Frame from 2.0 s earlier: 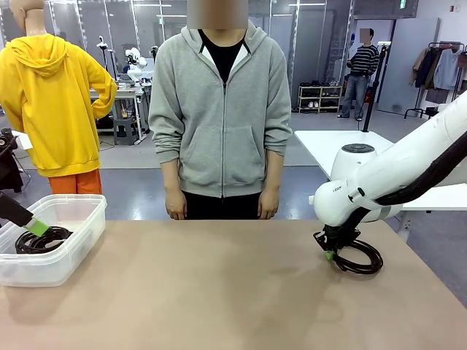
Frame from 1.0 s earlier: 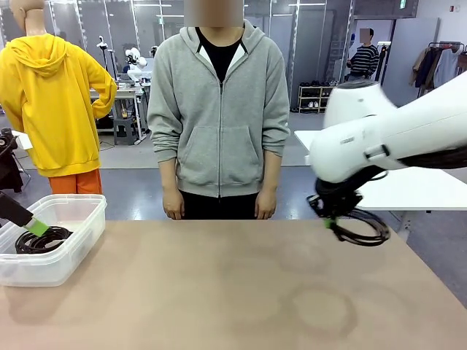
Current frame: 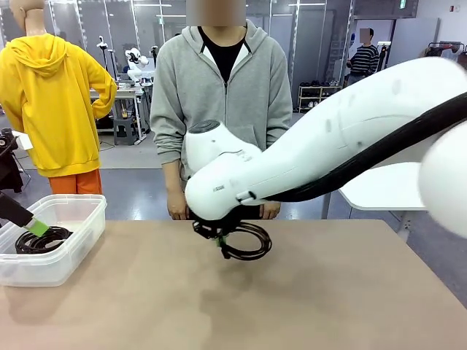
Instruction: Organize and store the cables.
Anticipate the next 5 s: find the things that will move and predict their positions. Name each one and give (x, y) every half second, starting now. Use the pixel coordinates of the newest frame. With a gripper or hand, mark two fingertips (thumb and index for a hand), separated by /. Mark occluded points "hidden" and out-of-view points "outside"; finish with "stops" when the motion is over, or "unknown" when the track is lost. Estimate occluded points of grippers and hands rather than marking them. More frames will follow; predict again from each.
coiled black cable: (245, 241) (232, 259) (229, 263) stops
hand on the left: (188, 217)/(184, 221) (188, 217)/(184, 222) (187, 217)/(183, 222) (183, 217)/(180, 222) (178, 217)/(174, 221) (176, 216)/(172, 221) (180, 216)/(176, 221) (184, 216)/(180, 221) (191, 216)/(187, 221) stops
robot's left gripper: (42, 232)/(26, 220) (42, 232)/(26, 220) (48, 233)/(31, 220) (66, 234)/(50, 220) (129, 236)/(104, 230) (190, 229)/(158, 231) (211, 240)/(178, 242) (216, 243)/(184, 247) (217, 250)/(186, 254) (217, 254)/(186, 258) (216, 257)/(186, 264)
robot's right gripper: (222, 243)/(218, 244) (209, 263)/(205, 264) (218, 255)/(200, 259) (250, 223)/(224, 225) (313, 220)/(292, 229) (375, 242)/(364, 257) (411, 244)/(406, 263) stops

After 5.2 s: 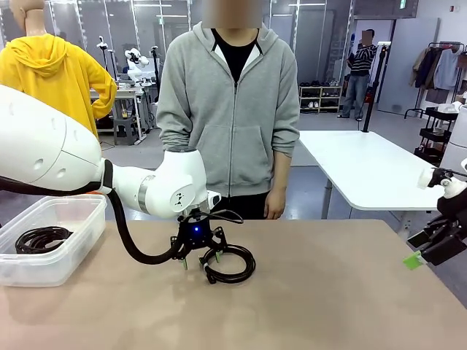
coiled black cable: (228, 264) (228, 264) (226, 262) (221, 250) (208, 211) (196, 215) (139, 214) (81, 213) (48, 217) (52, 229) (53, 233)
robot's left gripper: (217, 259)/(187, 265) (212, 266)/(193, 270) (204, 268)/(199, 269) (200, 253)/(196, 254) (183, 206)/(178, 206) (183, 213)/(178, 213) (126, 205)/(122, 204) (43, 210)/(38, 209) (30, 213)/(25, 212) (38, 225)/(29, 224) (46, 223)/(24, 222)

